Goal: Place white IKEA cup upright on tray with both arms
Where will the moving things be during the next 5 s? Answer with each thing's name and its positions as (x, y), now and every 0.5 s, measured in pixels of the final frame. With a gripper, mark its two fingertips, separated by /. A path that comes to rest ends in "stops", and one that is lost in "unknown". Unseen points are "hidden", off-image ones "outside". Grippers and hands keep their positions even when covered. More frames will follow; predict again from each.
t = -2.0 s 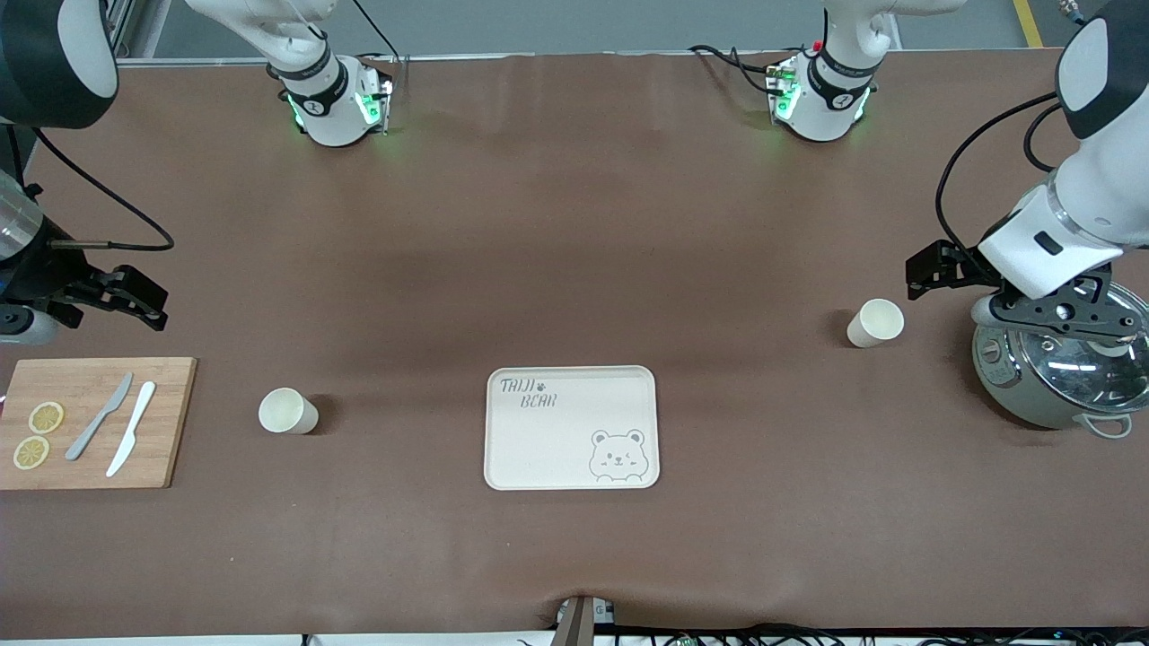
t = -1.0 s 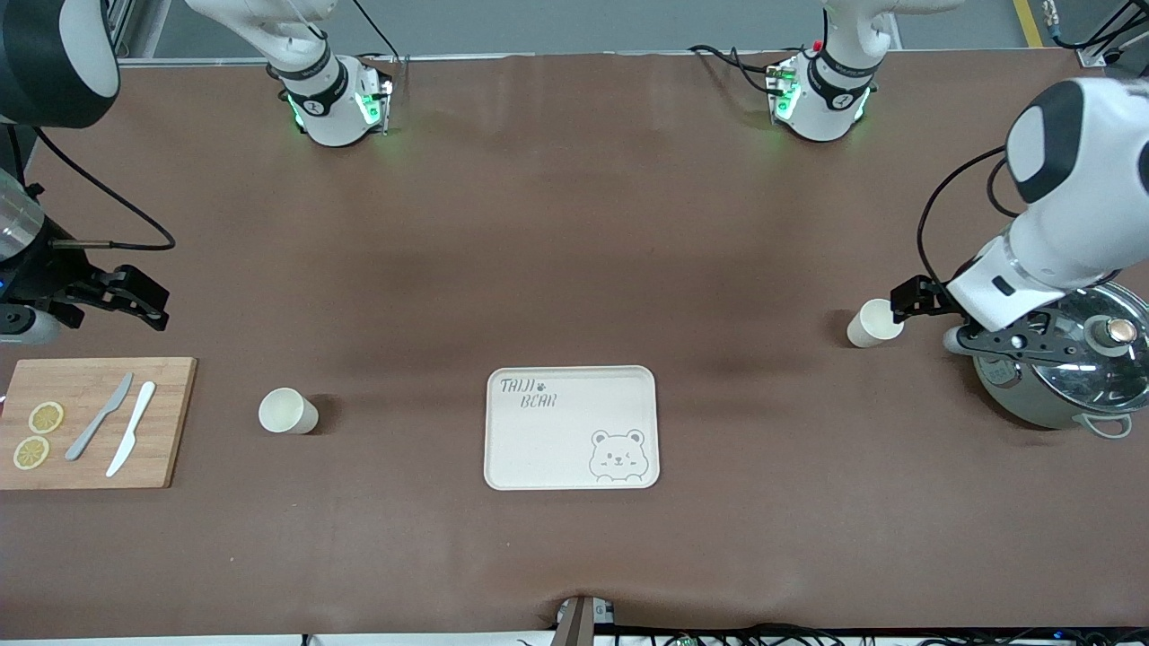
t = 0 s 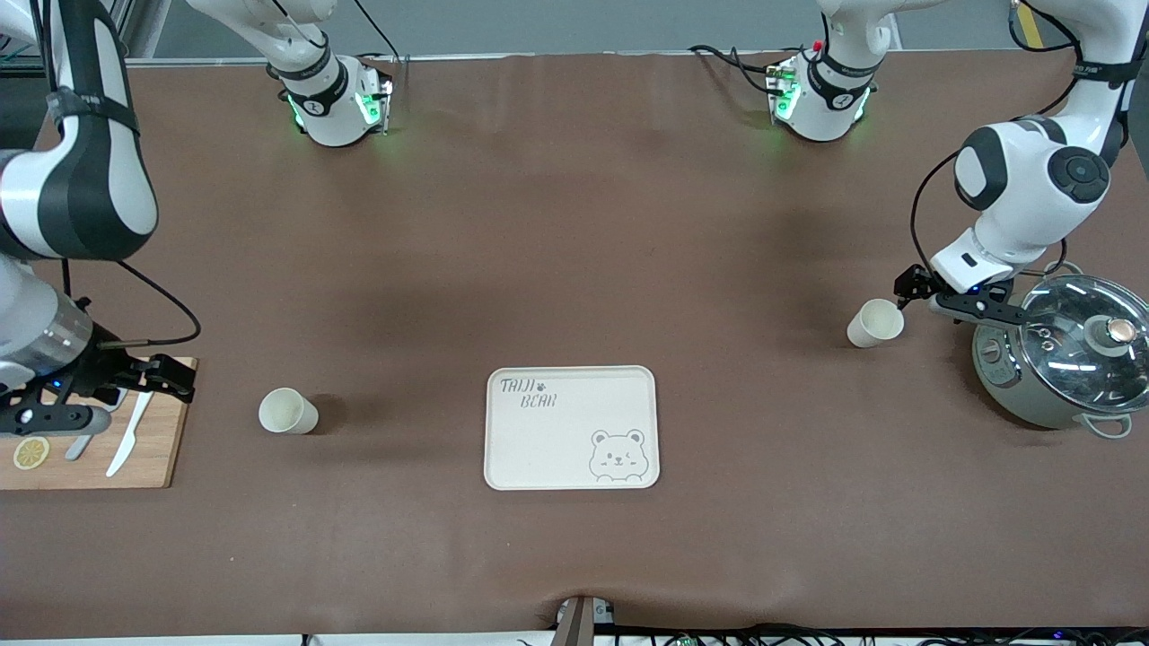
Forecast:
white cup: (874, 323) (874, 323) (874, 323) (874, 323) (861, 335) (796, 356) (691, 370) (636, 384) (617, 394) (606, 395) (602, 393)
robot's left gripper: (901, 307)/(952, 320) (885, 316)/(934, 329) (871, 318)/(919, 332) (875, 326)/(906, 335) (884, 339)/(886, 339) (801, 366)/(803, 366) (707, 371)/(709, 370) (647, 383)/(649, 383) (637, 395)/(639, 395) (620, 395)/(621, 395) (614, 395)/(616, 395)
robot's right gripper: (120, 399)/(189, 397) (144, 413)/(206, 411) (166, 409)/(223, 407) (184, 414)/(238, 412) (203, 416)/(255, 413) (224, 416)/(274, 412) (231, 415)/(279, 411) (235, 416)/(284, 411) (248, 416)/(281, 413) (269, 415)/(272, 415) (271, 415)/(272, 415)

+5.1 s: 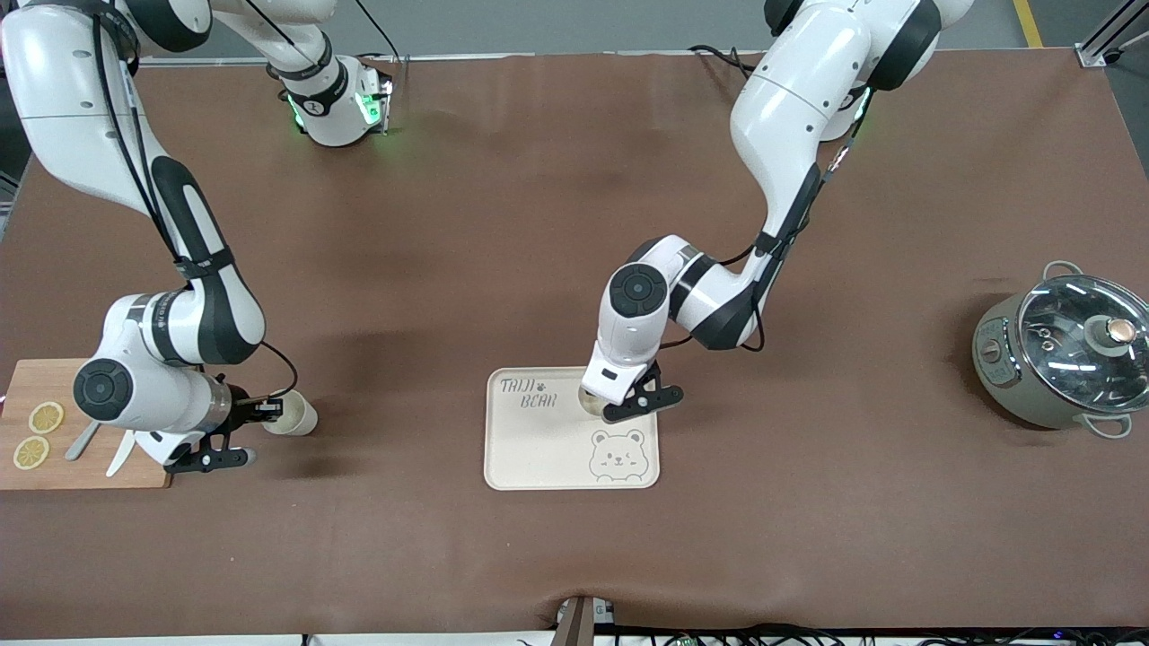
white cup: (287, 411) (341, 409) (394, 408) (459, 415) (503, 418) (521, 413) stops
robot's left gripper: (613, 396)/(617, 395) (602, 399)/(639, 386) (645, 378)/(701, 361) (805, 399)/(870, 393) (905, 338)/(976, 345) (953, 265)/(1028, 274) (954, 267)/(1027, 276) (952, 266)/(1027, 277) (959, 264)/(1034, 276) stops
robot's right gripper: (270, 416)/(272, 416) (275, 411)/(277, 411) (370, 395)/(372, 396) (447, 410)/(449, 411) (486, 414)/(488, 415) (506, 408)/(508, 409) (511, 406)/(514, 407) (488, 411)/(524, 419) (432, 364)/(487, 377) (320, 255)/(387, 268) (147, 233)/(220, 240)

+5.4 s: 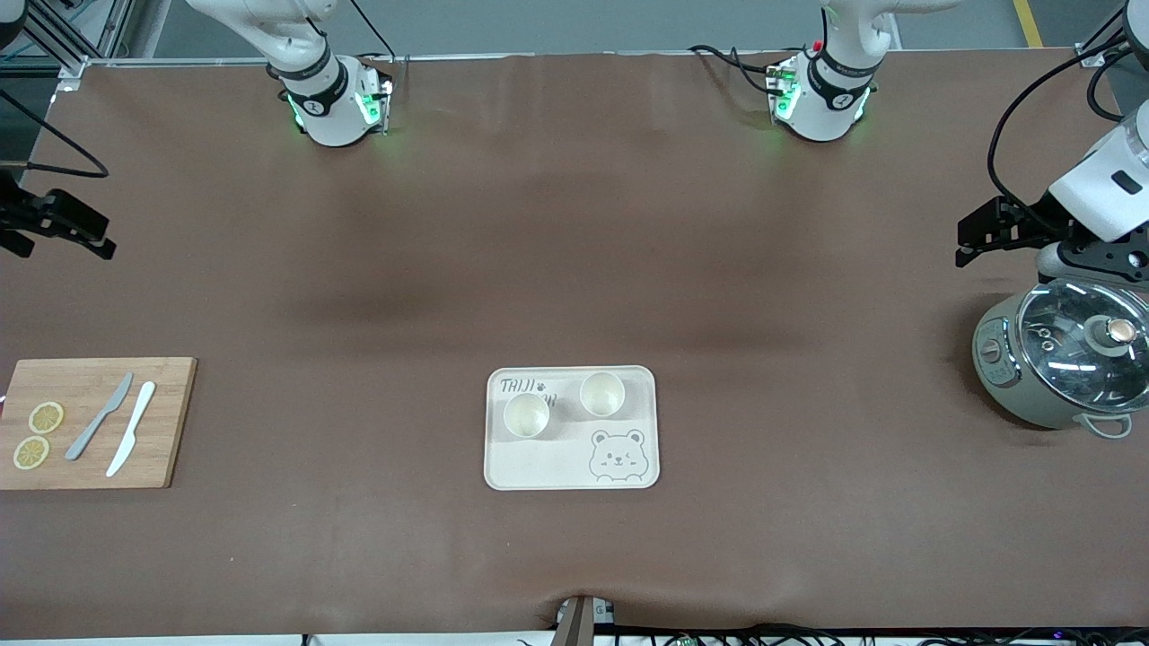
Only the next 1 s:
robot's right gripper: (35, 252)/(110, 254) (23, 256)/(100, 257) outside/(68, 251)

